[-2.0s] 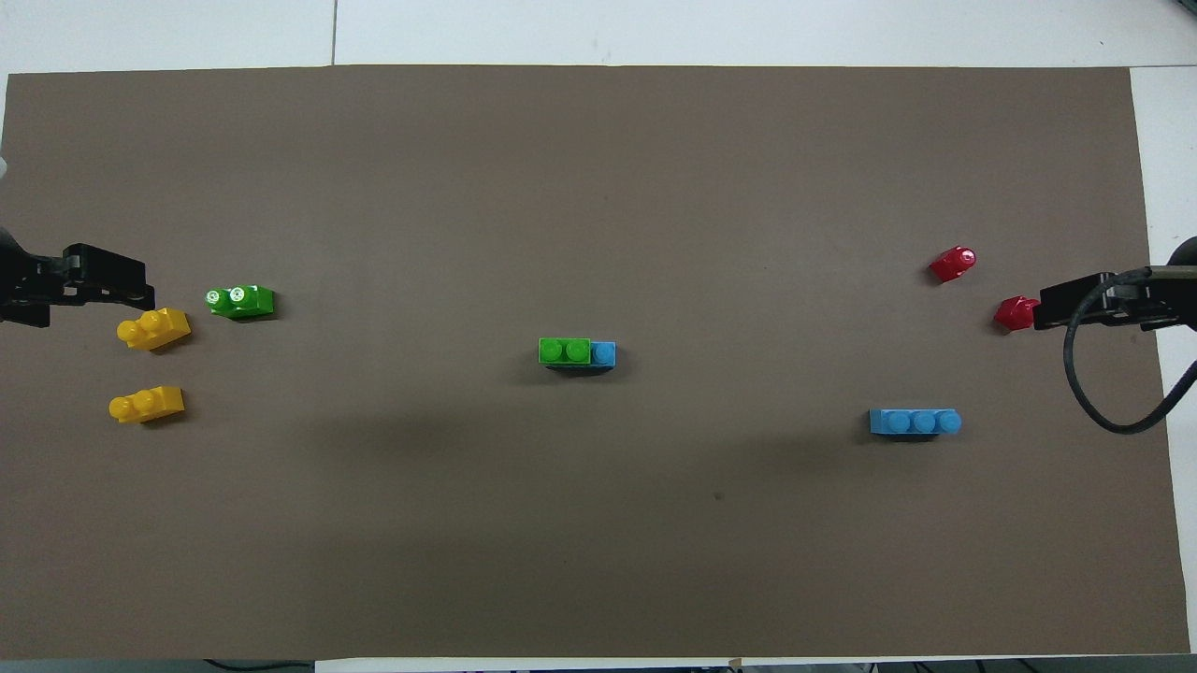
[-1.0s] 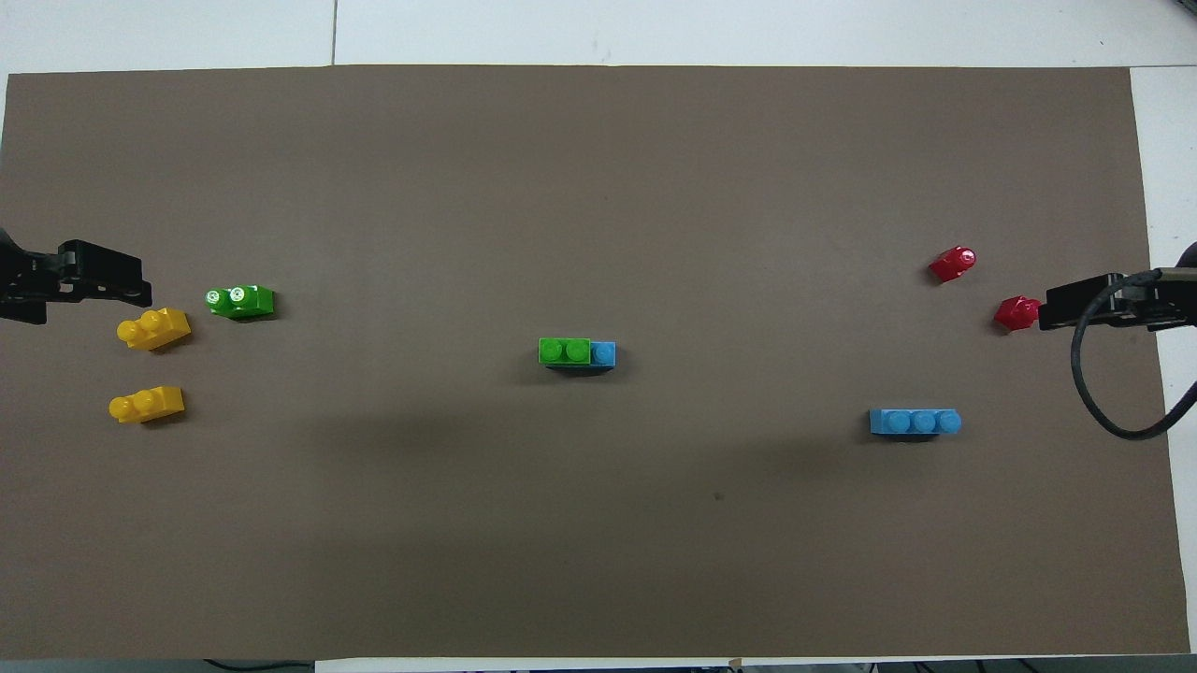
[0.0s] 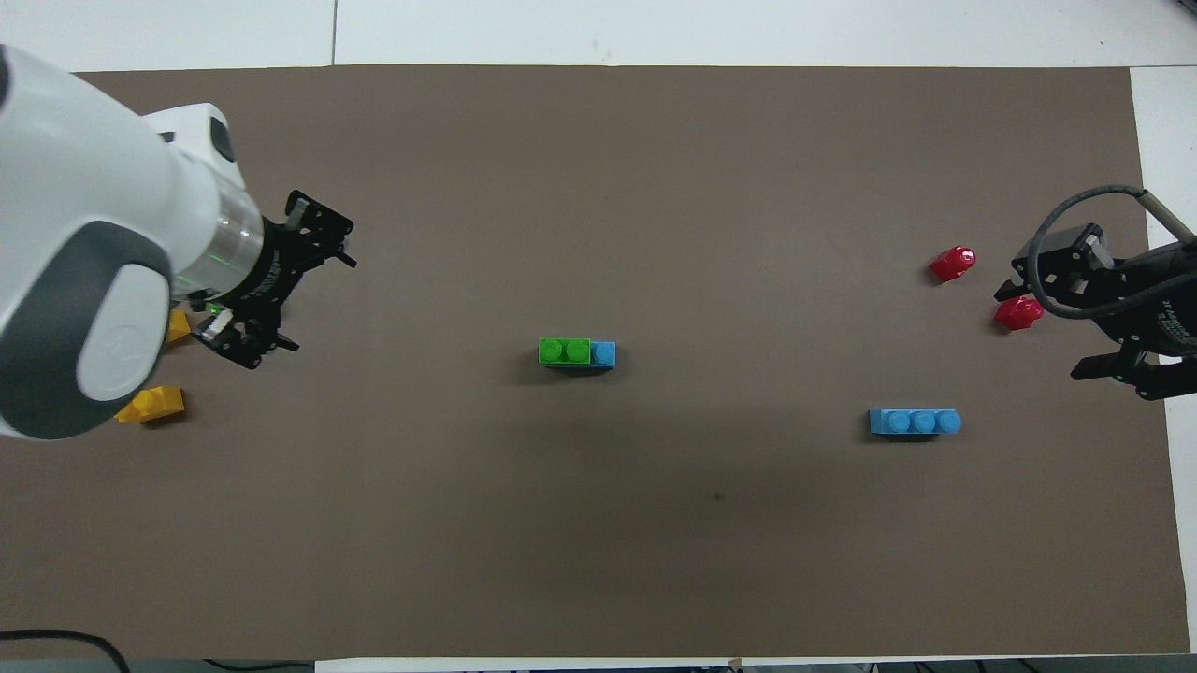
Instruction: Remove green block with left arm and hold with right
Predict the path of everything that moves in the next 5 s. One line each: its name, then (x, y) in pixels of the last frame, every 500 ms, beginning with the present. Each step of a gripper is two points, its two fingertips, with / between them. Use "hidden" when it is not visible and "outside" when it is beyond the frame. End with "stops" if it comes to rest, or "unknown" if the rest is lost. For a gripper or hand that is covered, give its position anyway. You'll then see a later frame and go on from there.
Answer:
robot's left gripper: (340, 262)/(286, 338) (456, 257)/(449, 336) (492, 262)/(493, 340) (501, 265)/(504, 343) (501, 266)/(505, 343) (523, 283)/(529, 359) (539, 296)/(547, 369) (541, 298)/(548, 370) (540, 297)/(548, 368) (557, 314)/(566, 383) (555, 316)/(565, 384)
robot's right gripper: (1079, 365)/(1006, 294) (952, 385)/(921, 298) (845, 371)/(831, 292) (776, 373)/(766, 297) (708, 378)/(705, 306) (655, 392)/(657, 322) (621, 403)/(628, 338) (613, 403)/(620, 339) (606, 394)/(614, 330) (601, 387)/(610, 323) (599, 367)/(603, 338)

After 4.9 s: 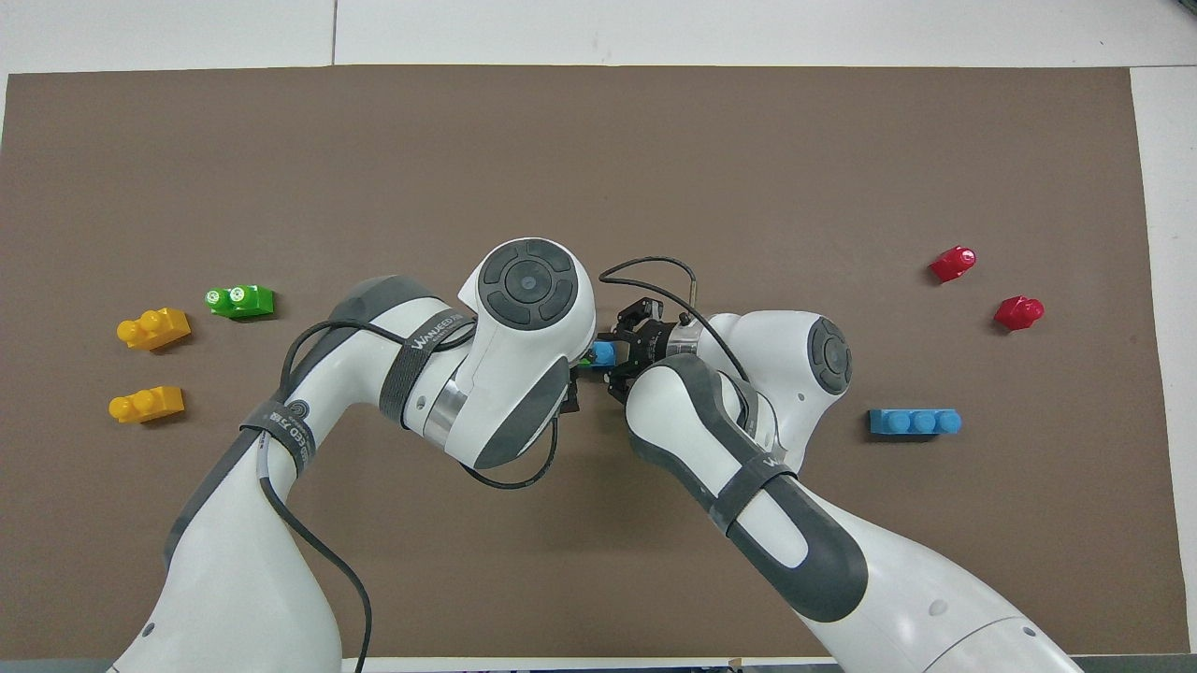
green two-stud block: (565, 351) hidden hidden hidden (565, 348) (564, 341) (499, 340) (400, 349) (290, 370) (231, 390) (237, 412)
blue three-stud block: (578, 355) (578, 353) (576, 351) (574, 351) (573, 351) (572, 351) (582, 334) (600, 303) (725, 257) (854, 261) (873, 280)
robot's left gripper: (555, 316)/(564, 384) (555, 318)/(565, 385) (554, 317)/(565, 384) (553, 324)/(561, 375) (551, 330)/(555, 358) (549, 328)/(552, 354) (522, 318)/(521, 345) (400, 325)/(391, 354) (277, 346)/(256, 371) (218, 373)/(189, 384) (245, 398)/(219, 404)
robot's right gripper: (599, 370)/(604, 336) (599, 364)/(602, 340) (597, 363)/(600, 340) (597, 363)/(600, 339) (596, 363)/(599, 340) (595, 363)/(598, 339) (597, 361)/(599, 337) (605, 330)/(608, 306) (747, 266)/(748, 239) (879, 275)/(879, 249) (880, 296)/(879, 272)

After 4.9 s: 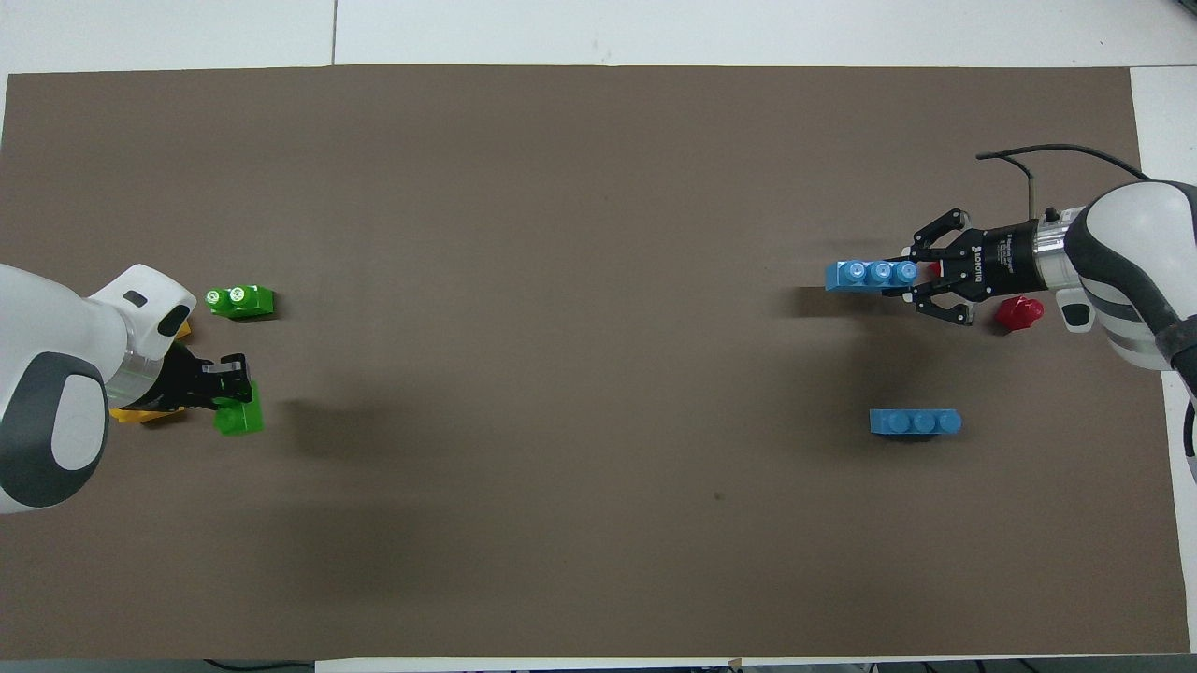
blue three-stud block: (872, 277) (879, 293) (877, 300) stops
robot's left gripper: (243, 391)/(216, 398) (243, 407)/(217, 412) (249, 398)/(224, 402) (255, 396)/(226, 401) (266, 388)/(199, 398) (222, 363)/(146, 375) (178, 354)/(91, 365) (148, 297)/(55, 308) (164, 270)/(70, 277) (151, 274)/(56, 282) (139, 273)/(43, 282)
robot's right gripper: (884, 291)/(883, 266) (891, 306)/(890, 282) (891, 315)/(890, 292) (885, 325)/(881, 279) (912, 302)/(907, 241) (988, 273)/(967, 197) (1039, 277)/(974, 214) (1082, 282)/(988, 262) (1105, 279)/(1005, 272) (1105, 289)/(1005, 281) (1105, 292)/(1006, 284)

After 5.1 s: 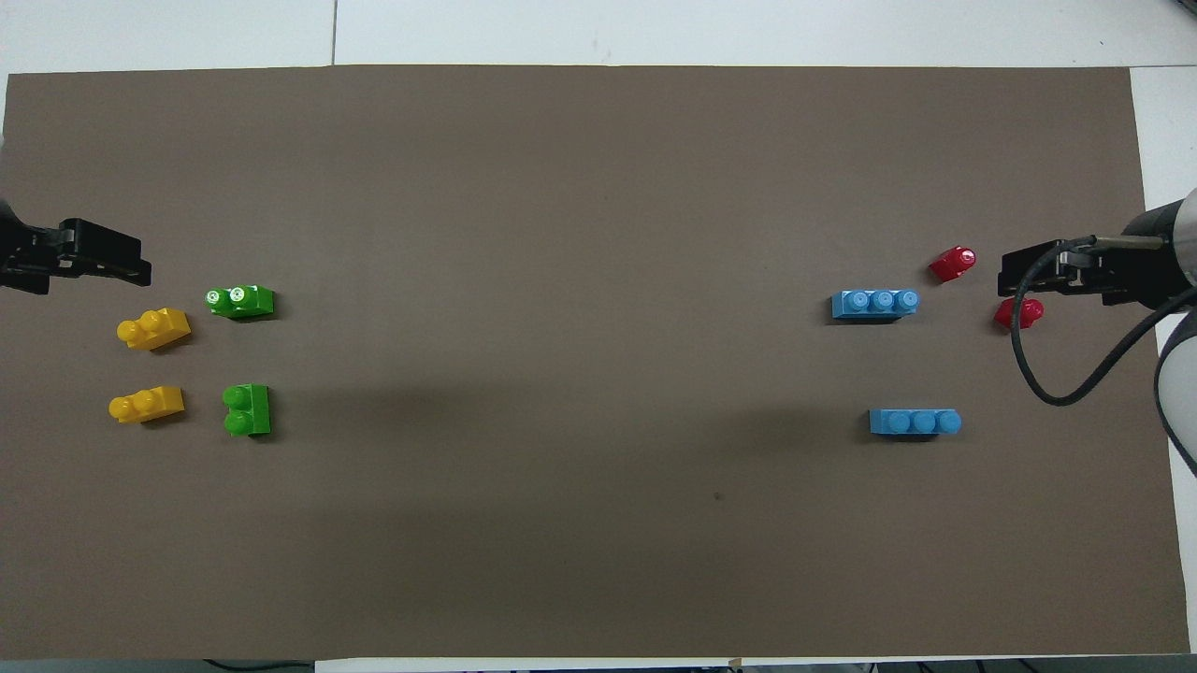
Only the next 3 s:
robot's left gripper: (139, 273)/(42, 282) (133, 273)/(35, 282) (124, 273)/(23, 282) (109, 275)/(5, 284) (117, 282)/(14, 291) (157, 296)/(60, 303) (173, 299)/(78, 306)

